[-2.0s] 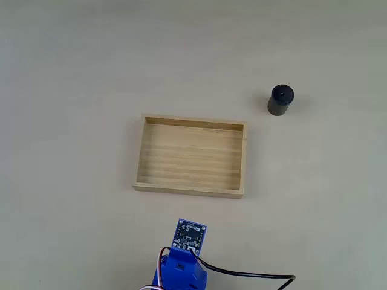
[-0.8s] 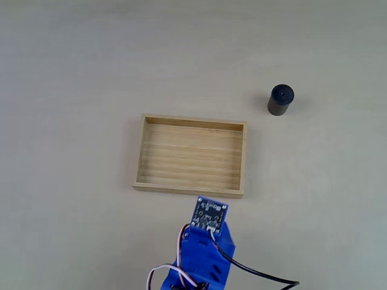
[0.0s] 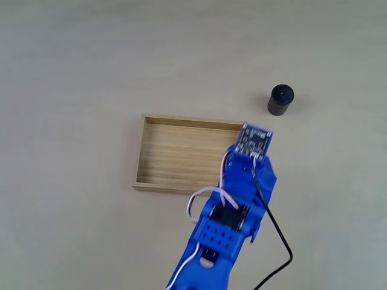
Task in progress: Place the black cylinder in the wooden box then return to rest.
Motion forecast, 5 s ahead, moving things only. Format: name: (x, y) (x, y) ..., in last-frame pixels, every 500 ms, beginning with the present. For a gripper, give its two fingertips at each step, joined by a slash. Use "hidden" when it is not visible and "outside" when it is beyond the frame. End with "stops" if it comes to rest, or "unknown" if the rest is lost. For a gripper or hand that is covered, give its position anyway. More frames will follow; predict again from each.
blue robot gripper: (254, 145)/(260, 147) (257, 120)/(278, 126) (257, 109)/(283, 117) (258, 98)/(289, 108) (261, 92)/(291, 103) (263, 94)/(293, 105) (266, 90)/(297, 101) (268, 87)/(300, 98) (272, 87)/(300, 97) (274, 87)/(300, 97) (270, 89)/(295, 97)

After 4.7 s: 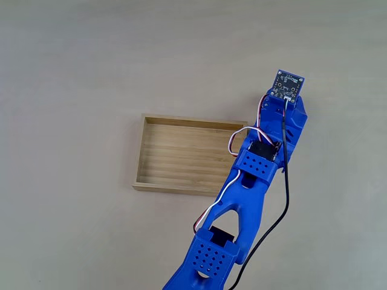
black cylinder: hidden hidden hidden hidden hidden (196, 145) (195, 149) (195, 149) stops
blue robot gripper: (275, 88)/(300, 97) (267, 89)/(292, 97) (251, 95)/(277, 102) (225, 108)/(252, 114) (199, 121)/(226, 125) (183, 132)/(210, 134) (183, 137)/(209, 139) (183, 138)/(209, 140) (183, 140)/(209, 141) (178, 140)/(208, 141) (171, 140)/(208, 138)

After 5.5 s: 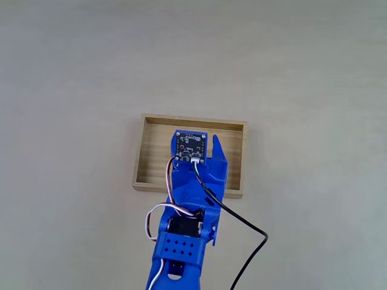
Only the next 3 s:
blue robot gripper: (176, 134)/(215, 135) (200, 140)/(223, 145) (193, 179)/(203, 181) (182, 212)/(189, 212) (179, 230)/(184, 231) (176, 245)/(181, 245) (178, 245)/(183, 246)

